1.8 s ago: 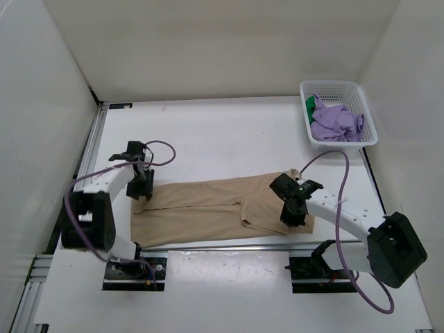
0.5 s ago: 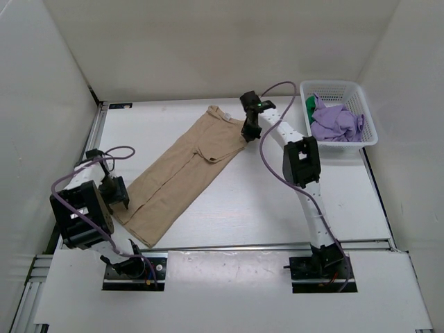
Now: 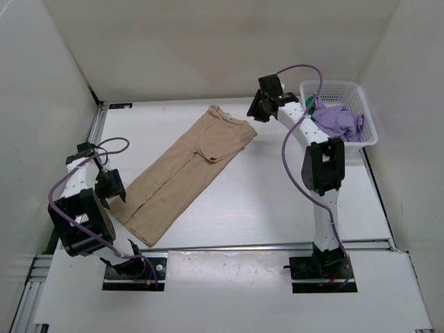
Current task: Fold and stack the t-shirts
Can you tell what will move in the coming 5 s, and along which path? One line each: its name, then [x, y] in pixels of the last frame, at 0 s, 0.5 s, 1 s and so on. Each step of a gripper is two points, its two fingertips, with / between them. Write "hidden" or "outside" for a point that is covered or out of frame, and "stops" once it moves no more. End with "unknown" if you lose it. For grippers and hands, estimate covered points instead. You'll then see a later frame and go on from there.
tan t-shirt: [182, 172] [182, 172] [183, 169] [187, 164] [189, 162] [189, 162] [189, 162] [199, 166] [212, 170] stops
robot's left gripper: [110, 207]/[124, 201] [110, 212]/[125, 206] [109, 214]/[124, 208] [109, 212]/[124, 206] [101, 205]/[124, 196] [88, 208]/[113, 197] [86, 214]/[112, 203] [109, 208]/[132, 199] [162, 200]/[181, 208] [173, 217]/[188, 223] [181, 230]/[190, 232]
robot's right gripper: [249, 115]/[255, 118] [244, 140]/[254, 148] [239, 134]/[239, 134] [244, 110]/[251, 121] [230, 147]/[247, 153] [196, 215]/[210, 217] [189, 226]/[189, 226] [225, 228]/[225, 228] [241, 230]/[248, 231] stops

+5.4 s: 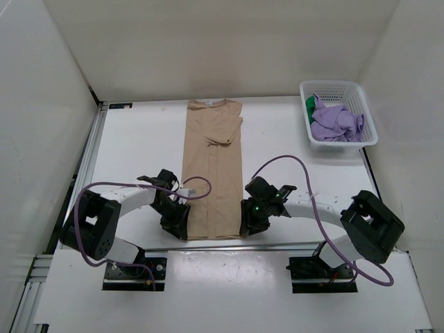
tan t-shirt: [212, 170] [213, 165] [213, 156] [212, 147] [212, 142] stops
robot's left gripper: [182, 238]/[186, 238] [186, 225]/[186, 225] [186, 165]/[186, 165] [185, 156]/[185, 156] [182, 153]/[186, 153] [181, 146]/[187, 147] [205, 158]/[211, 160] [204, 149]/[210, 152] [196, 130]/[208, 134] [172, 158]/[186, 161] [177, 180]/[189, 182]
robot's right gripper: [240, 233]/[248, 233] [241, 229]/[241, 229] [234, 168]/[234, 168] [237, 150]/[237, 150] [237, 145]/[241, 146] [241, 147]/[243, 148] [228, 176]/[228, 176] [230, 180]/[230, 180] [231, 181]/[231, 181] [235, 172]/[245, 176] [237, 181]/[245, 185]

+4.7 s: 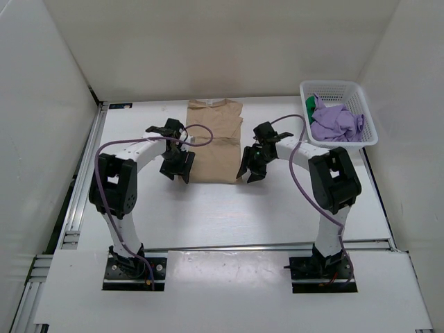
tan t-shirt: [212, 142] [212, 142] [212, 142] [212, 142] [209, 156] [209, 172] [209, 179] [208, 178] [209, 175] [209, 173] [210, 169]
robot's left gripper: [174, 179]/[187, 181] [176, 183]/[188, 185] [177, 182]/[185, 183] [182, 179]/[182, 179] [178, 192]/[178, 192] [167, 207]/[167, 207] [171, 182]/[171, 182] [177, 163]/[177, 163] [176, 159]/[181, 159] [178, 151]/[185, 153] [177, 153]/[187, 155]
robot's right gripper: [237, 177]/[247, 181] [236, 181]/[244, 185] [237, 182]/[240, 183] [238, 183]/[238, 183] [243, 187]/[243, 187] [245, 208]/[245, 208] [246, 183]/[246, 183] [244, 163]/[244, 163] [240, 145]/[248, 149] [240, 154]/[240, 154] [237, 152]/[237, 152]

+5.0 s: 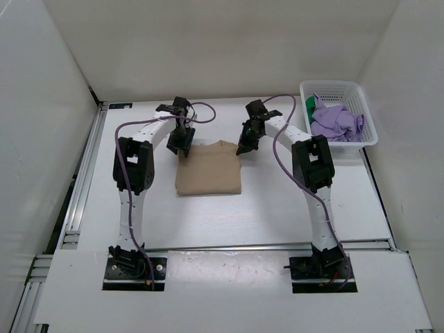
tan t-shirt: [210, 169] [210, 169] [210, 169] [181, 159] [156, 142] [130, 125] [124, 123] stops
purple t-shirt: [336, 123] [336, 123] [336, 123] [336, 123] [336, 123] [336, 123] [336, 123] [336, 123] [335, 121] [277, 134] [217, 147]
robot's left gripper: [178, 154]/[187, 156] [171, 162]/[185, 165] [184, 177]/[184, 177] [158, 160]/[158, 160] [110, 144]/[110, 144] [102, 129]/[102, 129] [84, 126]/[103, 121] [117, 122]/[140, 120] [129, 153]/[151, 153] [123, 153]/[147, 153] [121, 156]/[144, 156]
robot's right gripper: [237, 153]/[237, 153] [243, 152]/[246, 153] [258, 167]/[261, 168] [273, 158]/[276, 160] [272, 155]/[276, 156] [273, 149]/[277, 150] [271, 132]/[284, 136] [333, 107]/[347, 118] [343, 119]/[343, 119] [350, 55]/[350, 55] [261, 56]/[261, 56]

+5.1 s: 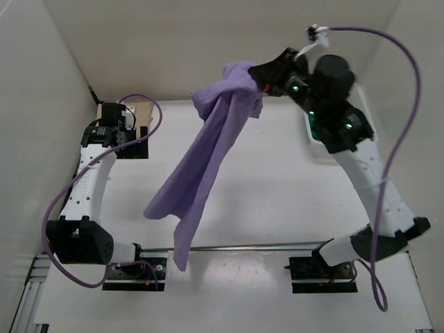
purple t-shirt: [206, 149] [204, 192] [205, 193] [206, 197] [223, 207] [227, 208] stops
robot's left gripper: [119, 157]/[143, 156] [141, 179]/[164, 183] [164, 223]/[177, 231] [166, 225]/[166, 225] [153, 206]/[167, 211] [163, 212]/[174, 219] [163, 215]/[171, 220] [154, 200]/[169, 203] [157, 208]/[172, 213] [159, 203]/[172, 203] [166, 205]/[166, 205]
robot's right gripper: [251, 68]/[251, 68] [254, 152]/[271, 158] [239, 157]/[255, 163] [233, 168]/[233, 168] [269, 201]/[283, 207] [261, 171]/[272, 176] [261, 178]/[274, 183] [272, 182]/[272, 182] [271, 169]/[271, 169] [274, 169]/[274, 169] [276, 171]/[276, 171]

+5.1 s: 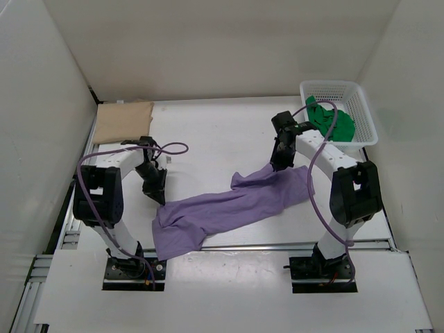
purple t-shirt: [228, 207] [234, 107] [211, 119] [215, 142] [220, 165] [222, 173] [222, 173] [220, 161] [217, 135] [229, 154] [225, 173]
robot's left gripper: [164, 203]/[164, 203] [127, 89]/[127, 89] [133, 128]/[133, 128] [111, 102]/[111, 102] [141, 141]/[141, 141] [137, 161]/[137, 161] [133, 167]/[133, 167] [132, 164]/[132, 164] [132, 92]/[132, 92] [156, 208]/[170, 212] [155, 197]/[164, 199]
robot's right gripper: [275, 170]/[275, 170] [302, 69]/[302, 69] [302, 96]/[302, 96] [337, 37]/[337, 37] [280, 79]/[292, 94] [243, 179]/[265, 184] [230, 228]/[251, 230] [250, 213]/[250, 213] [292, 99]/[292, 99] [293, 193]/[293, 193] [294, 192]/[294, 192]

